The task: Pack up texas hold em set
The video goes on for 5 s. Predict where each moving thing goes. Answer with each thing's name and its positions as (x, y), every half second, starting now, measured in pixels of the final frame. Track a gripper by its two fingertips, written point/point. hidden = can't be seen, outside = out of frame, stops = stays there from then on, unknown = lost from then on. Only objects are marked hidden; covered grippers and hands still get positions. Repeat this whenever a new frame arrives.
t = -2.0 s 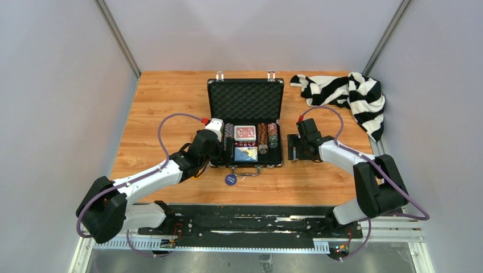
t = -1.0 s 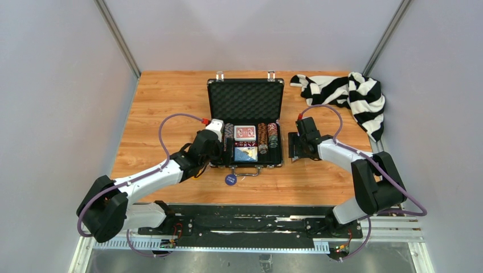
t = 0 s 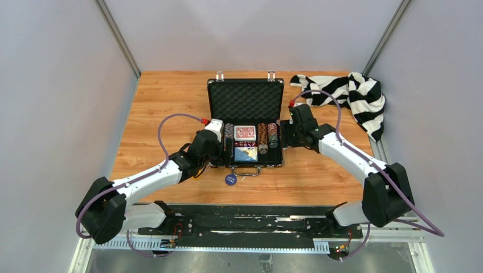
clear triangular marker: (287, 146) (258, 137) (248, 136) stops
robot's left gripper: (212, 148)/(231, 152) (211, 148)/(231, 152) (207, 149)/(227, 152) (203, 150)/(223, 150) (192, 161)/(211, 154) stops
robot's right gripper: (282, 143)/(295, 142) (254, 135)/(266, 132) (244, 134)/(259, 129) (241, 153)/(255, 144) (228, 185)/(239, 173) (225, 191)/(235, 179) (219, 187)/(229, 177) (221, 185)/(229, 176) (220, 185)/(229, 175) (222, 184)/(229, 177) (225, 184)/(232, 178)

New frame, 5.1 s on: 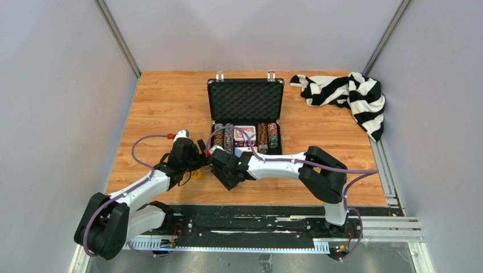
blue round button: hidden (241, 183) hidden hidden hidden hidden hidden hidden hidden (231, 192) (231, 192)
robot's right gripper: (227, 185)/(234, 178) (230, 183)/(237, 176) (236, 192)/(248, 180) (235, 190)/(244, 182) (235, 190)/(243, 183) (233, 191)/(244, 180) (233, 190)/(241, 182) (230, 191)/(240, 181) (231, 189)/(238, 182) (231, 189)/(239, 181) (226, 195)/(237, 184)

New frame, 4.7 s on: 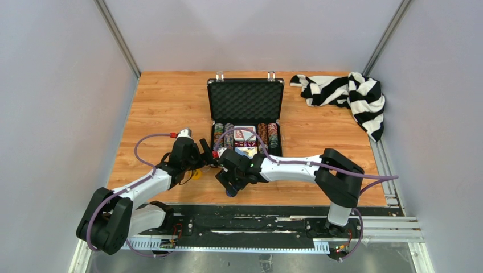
blue round button: (231, 192) (232, 192) hidden hidden (232, 192) hidden hidden (254, 170) (253, 170) hidden hidden
robot's right gripper: (229, 192)/(240, 181) (225, 194)/(235, 184) (229, 198)/(238, 187) (227, 197)/(235, 187) (227, 196)/(234, 188) (230, 194)/(236, 187) (234, 182)/(240, 175) (242, 171)/(253, 161) (249, 171)/(257, 164) (250, 172)/(253, 168) (252, 170)/(252, 169)

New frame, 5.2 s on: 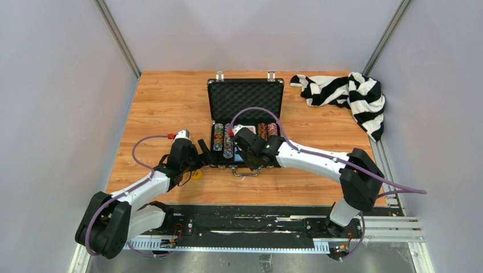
black poker case: (245, 123) (245, 123) (245, 123) (245, 123) (245, 123) (245, 123) (246, 119) (247, 112) stops
blue round button: hidden (246, 145) (240, 151) (239, 152) (239, 152) (239, 152) hidden hidden (241, 141) stops
robot's left gripper: (196, 162)/(213, 156) (197, 161)/(214, 155) (196, 161)/(214, 155) (196, 161)/(214, 155) (180, 162)/(198, 155) (181, 166)/(200, 160) (182, 166)/(201, 160) (184, 162)/(203, 159) (196, 164)/(215, 165) (197, 163)/(214, 164) (201, 164)/(213, 165)
robot's right gripper: (251, 163)/(251, 163) (246, 146)/(247, 146) (241, 152)/(243, 152) (245, 151)/(252, 148) (240, 156)/(242, 155) (241, 173)/(241, 173) (240, 168)/(240, 168) (241, 157)/(241, 157) (243, 150)/(243, 150) (246, 152)/(246, 152) (249, 155)/(249, 155)

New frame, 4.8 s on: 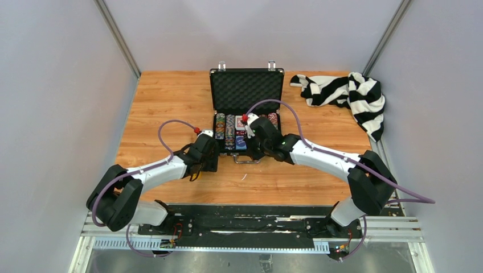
robot's left gripper: (200, 164)/(214, 165) (201, 164)/(212, 165) (200, 162)/(210, 163) (209, 142)/(220, 143) (234, 124)/(245, 126) (234, 124)/(250, 128) (213, 128)/(232, 131) (184, 165)/(204, 163) (187, 175)/(206, 171) (193, 173)/(207, 170) (195, 173)/(206, 171)
robot's right gripper: (247, 153)/(247, 153) (249, 155)/(249, 155) (251, 154)/(251, 154) (256, 148)/(256, 148) (263, 149)/(264, 149) (269, 149)/(269, 149) (269, 152)/(269, 151) (268, 156)/(268, 156) (269, 158)/(270, 158) stops

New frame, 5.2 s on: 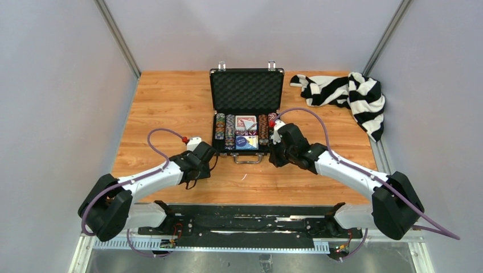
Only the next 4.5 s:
yellow round button: hidden hidden (237, 140) (246, 139) (252, 139) stops
robot's left gripper: (194, 173)/(205, 172) (198, 165)/(209, 163) (218, 145)/(228, 144) (247, 134)/(257, 134) (247, 135)/(257, 137) (247, 135)/(257, 137) (240, 133)/(258, 136) (225, 121)/(247, 123) (192, 136)/(214, 134) (188, 136)/(210, 133)
robot's right gripper: (270, 160)/(270, 160) (269, 160)/(270, 159) (270, 158)/(271, 158) (273, 157)/(274, 157) (274, 157)/(275, 156) (274, 158)/(275, 158) (274, 157)/(275, 157) (275, 111)/(276, 110) (281, 80)/(284, 79) (282, 83)/(283, 83)

